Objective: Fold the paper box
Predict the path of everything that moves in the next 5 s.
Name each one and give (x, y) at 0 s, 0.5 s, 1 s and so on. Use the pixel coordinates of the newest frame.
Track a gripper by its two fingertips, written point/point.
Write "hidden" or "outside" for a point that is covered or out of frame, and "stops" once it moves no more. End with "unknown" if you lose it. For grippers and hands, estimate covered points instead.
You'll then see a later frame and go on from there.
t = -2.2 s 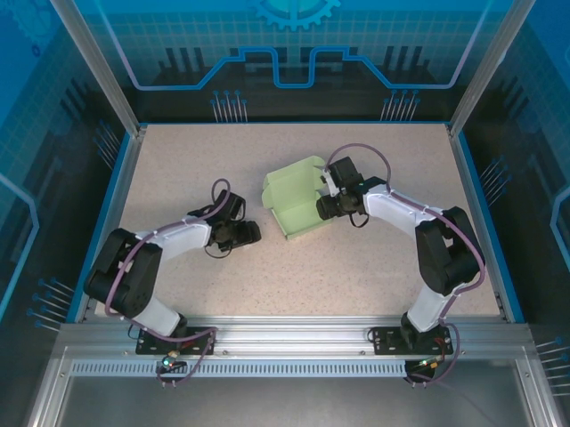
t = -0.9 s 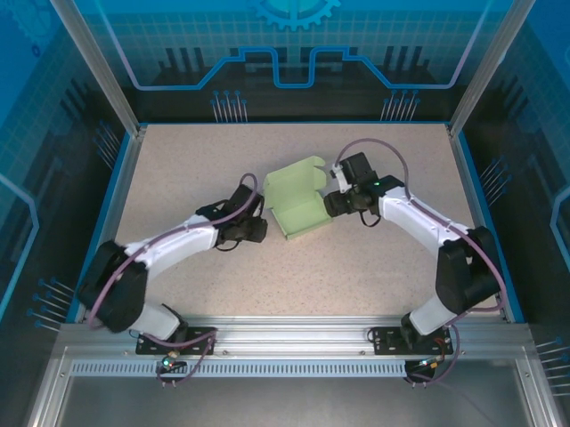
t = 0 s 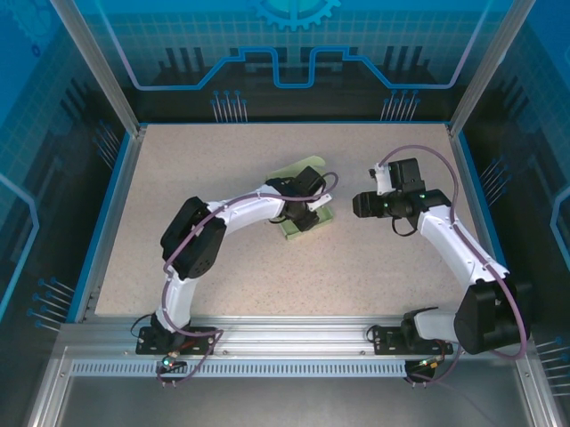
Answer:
robot's left gripper: (303, 215)/(309, 222) (295, 211)/(303, 220) (295, 204)/(305, 215) (247, 190)/(267, 193) (258, 195)/(274, 197) (264, 195)/(270, 196) (262, 194)/(270, 196) (266, 193)/(269, 194) (274, 189)/(274, 189) (277, 181)/(277, 181) (278, 189)/(278, 189)
robot's right gripper: (357, 205)/(376, 203) (354, 207)/(373, 205) (350, 200)/(369, 197) (320, 183)/(334, 172) (317, 179)/(325, 172) (317, 178)/(319, 177) (319, 179)/(319, 179) (321, 179)/(322, 179) (326, 181)/(326, 181) (326, 175)/(326, 175) (325, 180)/(325, 180)

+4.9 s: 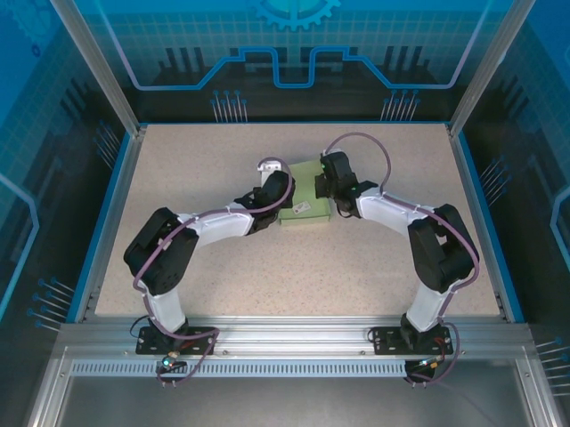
light green paper box: (303, 194) (304, 199) (303, 205) (302, 208) (301, 211) (300, 212) (300, 213) (300, 213) (300, 213) (300, 214) (300, 219)
small white printed card: (301, 207) (302, 210) (301, 213) (300, 214) (300, 216) (299, 216) (299, 216) (299, 216) (299, 216) (299, 217) (300, 224)
robot's left gripper: (278, 188)/(278, 188) (279, 194)/(279, 194) (277, 200)/(277, 200) (277, 206)/(277, 206) (275, 211)/(277, 211) (268, 212)/(279, 213) (264, 215)/(283, 217) (263, 212)/(284, 218) (271, 180)/(292, 184) (274, 193)/(292, 198) (276, 199)/(294, 205)
robot's right gripper: (325, 180)/(325, 179) (327, 186)/(327, 186) (325, 195)/(325, 195) (326, 204)/(326, 204) (326, 210)/(326, 210) (327, 211)/(327, 211) (328, 212)/(328, 212) (328, 212)/(328, 212) (328, 212)/(328, 212) (327, 211)/(329, 211) (325, 213)/(334, 211)

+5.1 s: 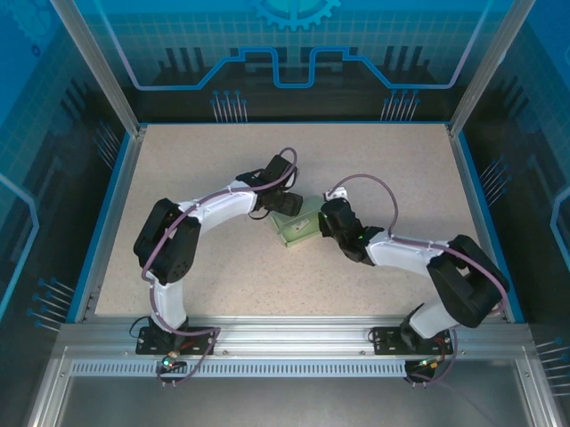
light green paper box: (300, 220) (302, 221) (303, 221) (303, 224) (304, 224) (304, 223) (304, 223) (306, 226) (310, 230) stops
robot's left gripper: (276, 200)/(294, 206) (278, 200)/(296, 206) (278, 199)/(297, 206) (276, 197)/(296, 203) (273, 208)/(293, 215) (269, 207)/(289, 215) (272, 205)/(291, 210) (283, 233)/(297, 234) (286, 224)/(298, 224) (288, 226)/(296, 226) (288, 226)/(293, 225)
robot's right gripper: (325, 213)/(336, 211) (321, 215)/(337, 211) (321, 202)/(337, 200) (324, 216)/(340, 214) (324, 219)/(339, 216) (325, 214)/(342, 209) (325, 242)/(343, 239) (332, 235)/(348, 237) (324, 241)/(338, 243) (318, 234)/(330, 238) (314, 233)/(327, 237)

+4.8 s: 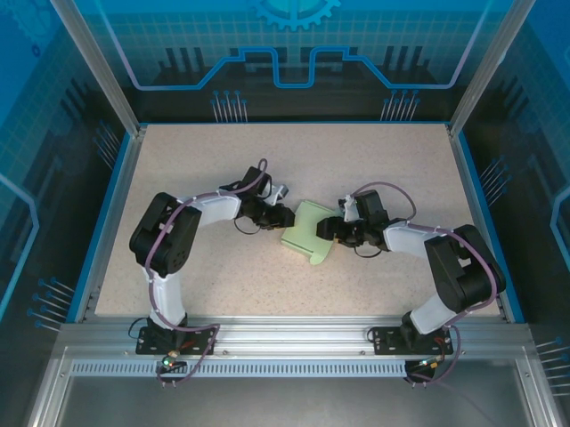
light green paper box: (311, 231) (311, 228) (309, 225) (306, 222) (304, 216) (322, 208) (330, 206) (330, 207) (330, 208) (313, 203) (313, 200)
robot's left gripper: (288, 227)/(293, 226) (286, 226)/(291, 224) (284, 225)/(287, 224) (283, 224)/(285, 223) (277, 223)/(284, 220) (294, 216)/(310, 230) (316, 219)/(325, 244) (318, 212)/(325, 229) (318, 216)/(322, 227) (301, 211)/(308, 222) (293, 208)/(300, 217)
robot's right gripper: (316, 232)/(329, 236) (314, 232)/(329, 237) (312, 233)/(327, 238) (306, 227)/(319, 233) (308, 221)/(316, 226) (325, 214)/(334, 220) (334, 210)/(342, 217) (333, 210)/(340, 217) (332, 206)/(342, 217) (343, 189)/(358, 195) (336, 183)/(350, 173)

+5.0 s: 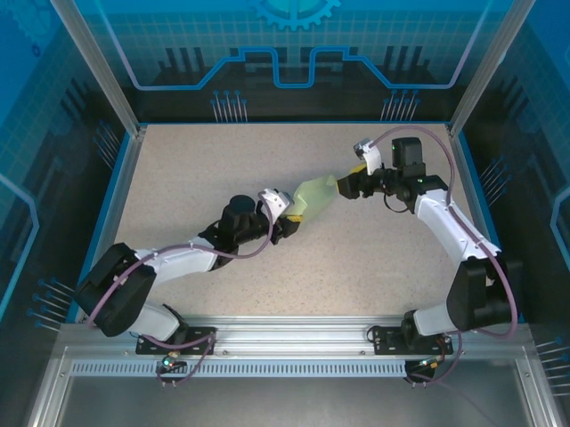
light green paper box: (313, 200) (317, 209) (321, 209) (319, 212) (318, 215) (317, 218) stops
robot's left gripper: (293, 208)/(300, 217) (299, 214)/(306, 223) (303, 213)/(309, 223) (301, 215)/(308, 226) (299, 220)/(306, 231) (297, 224)/(304, 235) stops
robot's right gripper: (336, 183)/(350, 173) (341, 185)/(358, 179) (342, 187)/(358, 179) (338, 189)/(354, 180) (338, 189)/(354, 179) (335, 195)/(347, 183) (339, 194)/(345, 182) (341, 195)/(343, 191) (341, 194)/(341, 193) stops

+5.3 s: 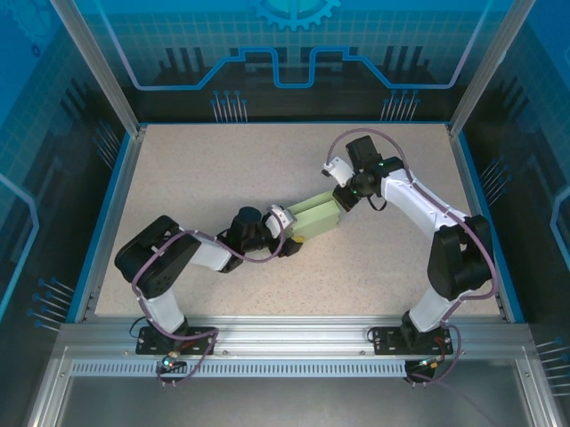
light green paper box: (313, 216) (311, 216) (310, 216) (310, 217) (310, 217) (309, 217) (309, 217) (308, 223) (307, 230) (305, 227) (302, 221)
robot's left gripper: (291, 221)/(302, 239) (282, 216)/(297, 233) (277, 211)/(290, 222) (279, 214)/(283, 218) (279, 213)/(279, 213) (280, 210)/(280, 210) (280, 210)/(280, 210) (280, 211)/(280, 211) (278, 217)/(278, 217) (279, 212)/(279, 212) (275, 201)/(275, 201)
robot's right gripper: (338, 197)/(338, 197) (338, 197)/(338, 197) (338, 197)/(338, 197) (338, 197)/(338, 197) (337, 198)/(337, 198) (337, 202)/(337, 202) (335, 204)/(336, 204) (334, 205)/(334, 205) (334, 216)/(334, 216) (334, 214)/(335, 214) (330, 207)/(331, 207)

